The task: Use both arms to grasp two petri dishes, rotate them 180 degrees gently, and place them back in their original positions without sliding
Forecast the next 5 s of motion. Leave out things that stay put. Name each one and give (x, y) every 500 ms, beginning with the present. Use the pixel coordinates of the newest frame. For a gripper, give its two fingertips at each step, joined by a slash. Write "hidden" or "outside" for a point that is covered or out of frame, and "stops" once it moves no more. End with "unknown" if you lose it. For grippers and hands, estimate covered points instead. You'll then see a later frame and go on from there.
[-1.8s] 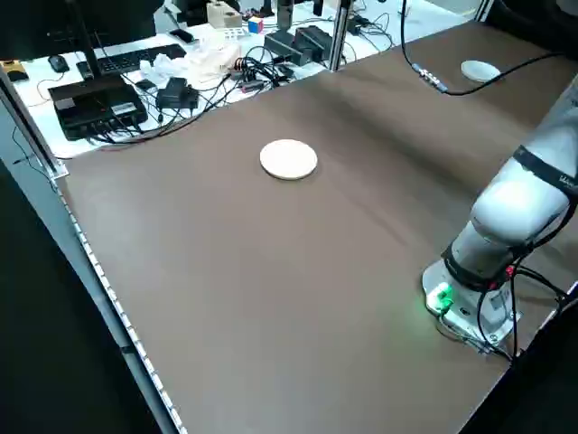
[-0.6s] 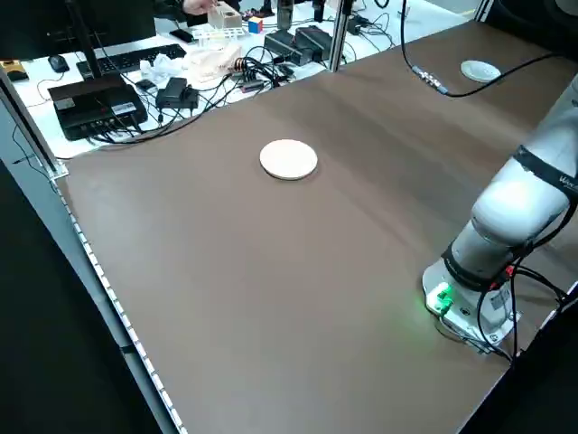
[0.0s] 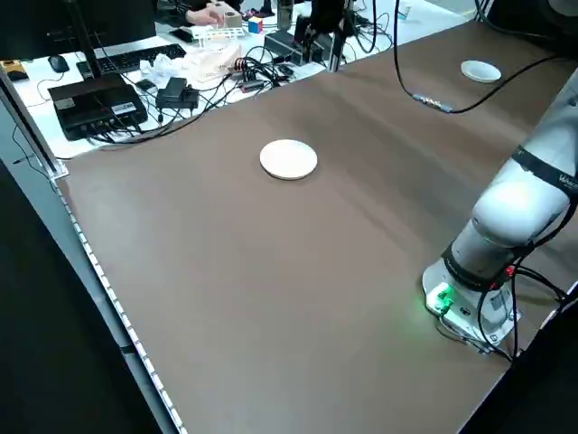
left gripper: (299, 55)/(332, 61) (290, 74)/(322, 82) (280, 92)/(312, 102) (276, 101)/(303, 114) (277, 116)/(300, 129) (281, 134)/(300, 147) (285, 152)/(300, 165) (288, 156)/(300, 168) (290, 160)/(300, 170) (292, 164)/(301, 173) (294, 167)/(298, 171)
right gripper: outside outside (478, 29)/(499, 34) (477, 38)/(495, 43) (475, 48)/(492, 53) (473, 57)/(488, 63) (471, 67)/(484, 72) (472, 69)/(482, 74) (472, 71)/(480, 75) stops

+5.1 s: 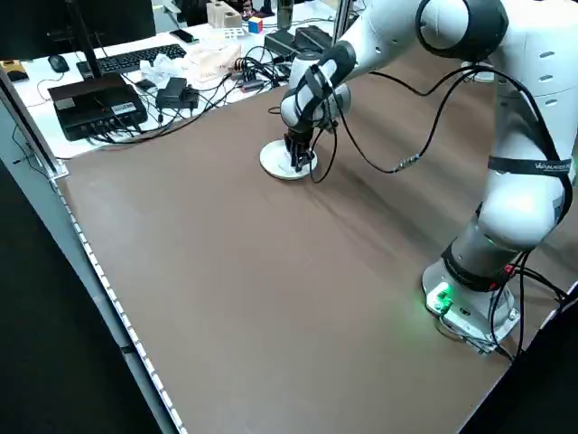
clear petri dish: (288, 159) (285, 149) (282, 139) (279, 129) (280, 130) (281, 130) (284, 140) (287, 151) (289, 157) stops
clear petri dish: (480, 70) (482, 62) (484, 54) (485, 47) (488, 45) (490, 44) hidden hidden hidden hidden hidden
left gripper: (294, 167)/(298, 171) (293, 157)/(296, 160) (291, 147)/(294, 150) (290, 137)/(293, 140) (290, 132)/(293, 134) (290, 126)/(293, 128) (289, 134)/(290, 136) (288, 142)/(288, 145) (287, 147)/(286, 150) (286, 149)/(284, 152) (284, 151)/(282, 155)
right gripper: (473, 73)/(477, 75) (474, 64)/(477, 66) (474, 55)/(477, 58) (474, 47)/(477, 50) (477, 45)/(480, 47) (479, 44)/(482, 45) (481, 50)/(484, 52) (483, 58)/(486, 60) (484, 62)/(487, 64) stops

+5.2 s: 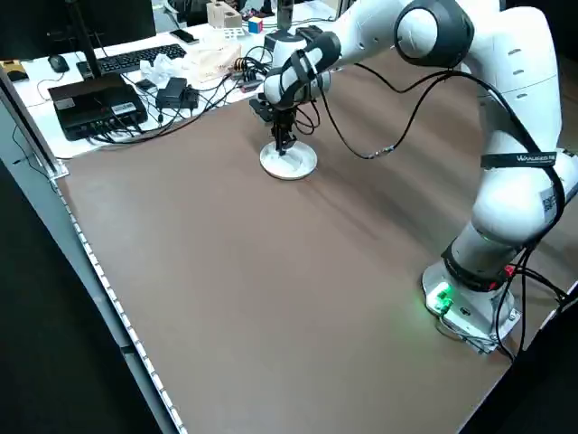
left gripper: (284, 152)/(281, 156) (284, 144)/(280, 151) (282, 126)/(286, 133) (280, 102)/(296, 108) (278, 78)/(305, 83) (285, 54)/(314, 57) (293, 29)/(324, 31) (297, 16)/(329, 17) outside outside outside
right gripper: (485, 66)/(489, 69) (482, 65)/(492, 69) (480, 63)/(492, 69) (480, 60)/(491, 67) (480, 58)/(491, 66) (479, 49)/(492, 55) (477, 38)/(495, 43) (477, 33)/(496, 36) outside outside outside

